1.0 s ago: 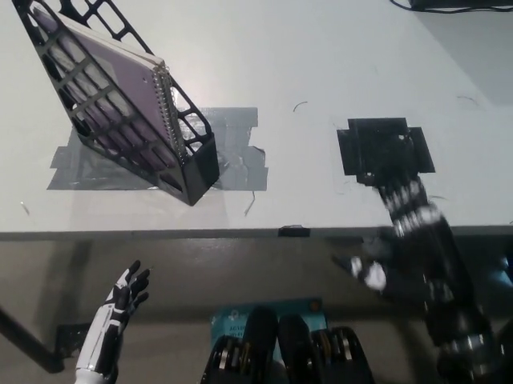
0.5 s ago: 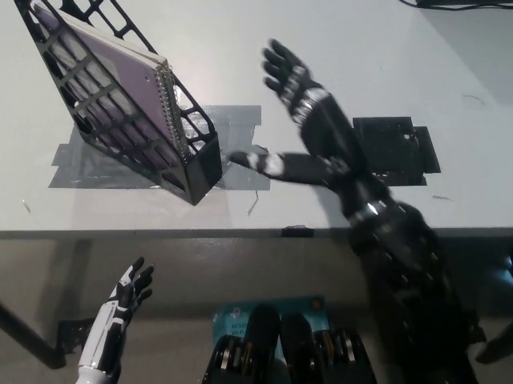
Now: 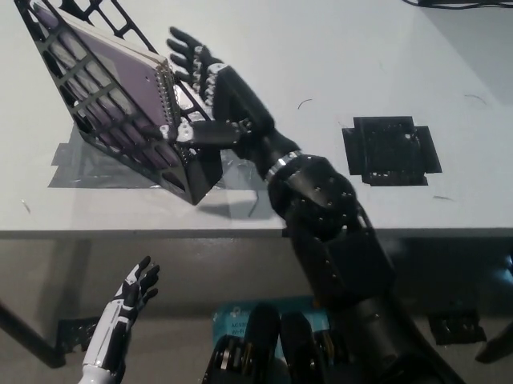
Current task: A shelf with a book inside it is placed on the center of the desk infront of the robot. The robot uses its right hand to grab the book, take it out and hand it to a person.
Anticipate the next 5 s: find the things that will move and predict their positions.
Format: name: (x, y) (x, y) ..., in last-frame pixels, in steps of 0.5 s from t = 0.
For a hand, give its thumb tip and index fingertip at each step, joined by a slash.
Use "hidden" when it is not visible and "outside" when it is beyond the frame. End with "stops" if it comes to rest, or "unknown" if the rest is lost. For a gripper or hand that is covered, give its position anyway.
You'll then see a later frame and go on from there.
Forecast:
purple spiral notebook: (118, 98) (118, 98) (115, 99) (113, 99) (113, 99) (114, 98) (117, 99) (124, 94) (146, 68) (202, 22) (312, 1)
left robot hand: (135, 285)/(149, 257) (136, 283)/(151, 255) (138, 280)/(153, 251) (138, 277)/(154, 248) (138, 276)/(154, 247) (138, 275)/(154, 246) (138, 274)/(154, 246) (138, 274)/(154, 246) (138, 276)/(154, 247) (138, 278)/(154, 249) (137, 286)/(152, 258)
right robot hand: (141, 130)/(171, 29) (118, 138)/(142, 37) (106, 147)/(134, 59) (106, 152)/(138, 72) (106, 152)/(140, 73) (106, 146)/(141, 70) (106, 130)/(144, 66) (115, 112)/(159, 62) (151, 64)/(200, 32) (252, 18)/(289, 9) (371, 0)/(400, 0)

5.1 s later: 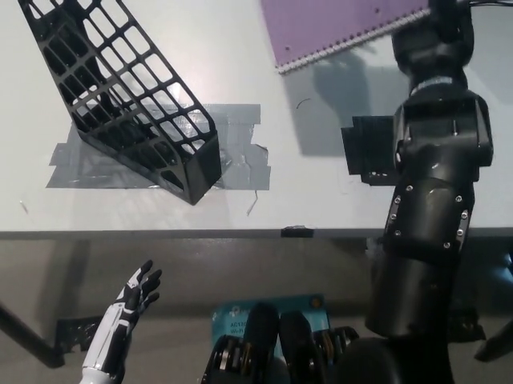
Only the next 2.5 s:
purple spiral notebook: (341, 0) (330, 87) (322, 89) hidden hidden hidden
right robot hand: (397, 0)/(425, 0) (365, 74)/(389, 62) (370, 75)/(389, 60) (396, 38)/(416, 45) (443, 108)/(482, 77) (389, 276)/(433, 192)

